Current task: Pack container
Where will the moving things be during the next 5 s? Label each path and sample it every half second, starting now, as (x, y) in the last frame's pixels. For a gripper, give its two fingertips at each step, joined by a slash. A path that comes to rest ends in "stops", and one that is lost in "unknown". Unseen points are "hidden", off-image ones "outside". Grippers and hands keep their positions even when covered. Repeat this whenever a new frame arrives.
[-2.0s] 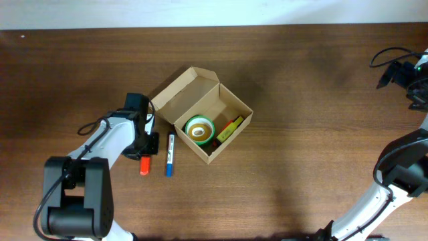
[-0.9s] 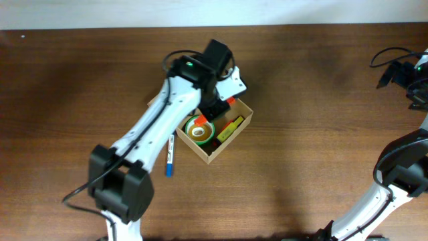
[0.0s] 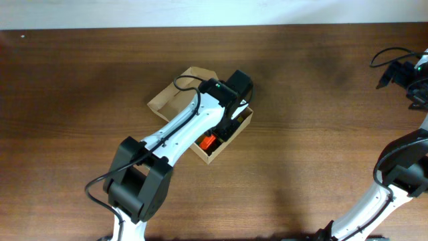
cardboard box with hinged lid: (202, 114) (202, 114) (202, 114) (202, 114) (202, 114) (204, 112) (209, 109) stops
blue and white marker: hidden hidden hidden (171, 154) (171, 154) hidden (168, 153) (168, 152) (167, 142) (167, 108) (201, 112)
robot's left gripper: (217, 129)/(220, 131) (222, 131)/(224, 133) (218, 130)/(219, 131) (157, 76)/(157, 76) (154, 157)/(166, 157) (172, 165)/(182, 165) (169, 150)/(179, 151) (164, 155)/(173, 157) (167, 149)/(167, 150) (158, 92)/(158, 92) (205, 108)/(205, 109)

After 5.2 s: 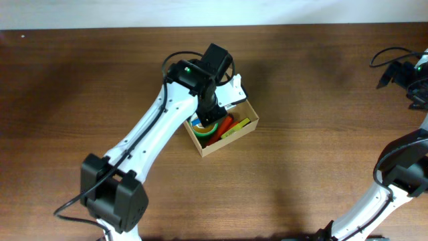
blue and white marker: (215, 113) (223, 116) (228, 127) (231, 131) (231, 130) (231, 130) (231, 130) hidden hidden hidden hidden
green tape roll: (203, 123) (203, 123) hidden (204, 131) (204, 131) (204, 131) (204, 131) (204, 131) (203, 129) (200, 123) (197, 118)
robot's left gripper: (214, 113)/(214, 114) (220, 113)/(220, 113) (226, 131)/(227, 131) (223, 111)/(232, 123) (229, 62)/(229, 62) (119, 30)/(119, 30) (121, 71)/(121, 71) (105, 69)/(105, 69) (105, 71)/(105, 71) stops
robot's right gripper: (378, 87)/(409, 106) (378, 87)/(409, 106) (378, 87)/(409, 106) (378, 87)/(409, 106) (378, 87)/(409, 106) (353, 66)/(372, 75) (255, 100)/(255, 100) (256, 153)/(256, 153) (236, 165)/(236, 165) (218, 158)/(218, 158) (210, 134)/(210, 134)

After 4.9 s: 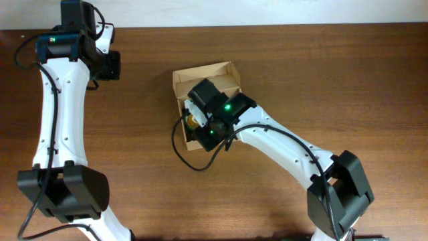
cardboard box with hinged lid: (211, 106) (211, 106) (211, 106) (211, 106) (211, 106) (211, 106) (211, 106) (212, 100) (207, 95) (209, 108) (212, 117)
robot's left gripper: (108, 71)/(108, 71) (134, 55)/(134, 55) (170, 75)/(170, 75) (167, 109)/(167, 109) (165, 102)/(165, 102) (169, 103)/(169, 103) (182, 100)/(182, 100) (187, 87)/(187, 87) (187, 70)/(187, 70) (182, 71)/(182, 71) (195, 89)/(195, 89)
robot's right gripper: (206, 138)/(206, 138) (277, 77)/(277, 77) (296, 80)/(296, 80) (282, 96)/(282, 96) (264, 86)/(264, 86) (252, 93)/(252, 93) (240, 91)/(240, 91) (236, 90)/(236, 90) (238, 66)/(238, 66) (235, 71)/(235, 71) (239, 77)/(239, 77)

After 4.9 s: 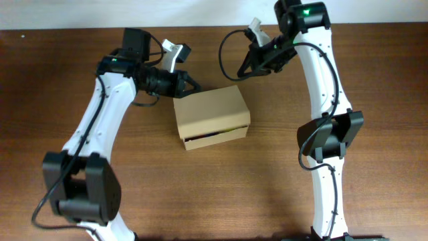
cardboard box with hinged lid: (212, 117) (212, 118) (212, 118) (212, 118) (212, 118) (212, 118) (210, 118) (203, 118) stops
robot's left gripper: (199, 87)/(199, 87) (191, 106)/(191, 106) (178, 111)/(178, 111) (184, 127)/(184, 127) (184, 133)/(184, 133) (162, 84)/(172, 87) (153, 88)/(163, 90) (151, 88)/(161, 91) (97, 87)/(118, 87) (88, 88)/(123, 88) (88, 88)/(123, 88)
robot's right gripper: (239, 75)/(239, 75) (261, 93)/(261, 93) (245, 112)/(245, 112) (240, 115)/(240, 115) (240, 119)/(240, 119) (253, 106)/(253, 106) (262, 128)/(262, 128) (250, 131)/(250, 131) (294, 86)/(298, 86) (283, 86)/(312, 87) (286, 52)/(317, 52)

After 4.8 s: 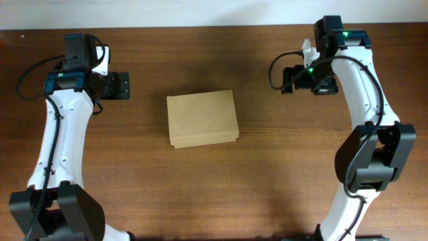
robot's left gripper: (88, 88)/(123, 88) (88, 88)/(123, 88) (88, 88)/(123, 88) (88, 88)/(123, 88) (88, 88)/(123, 88) (18, 98)/(81, 93) (110, 135)/(150, 144) (128, 148)/(163, 158) (130, 152)/(164, 162) stops
robot's right gripper: (283, 91)/(313, 93) (315, 39)/(358, 34) (305, 140)/(343, 134) (302, 147)/(338, 144) (299, 152)/(333, 150) stops

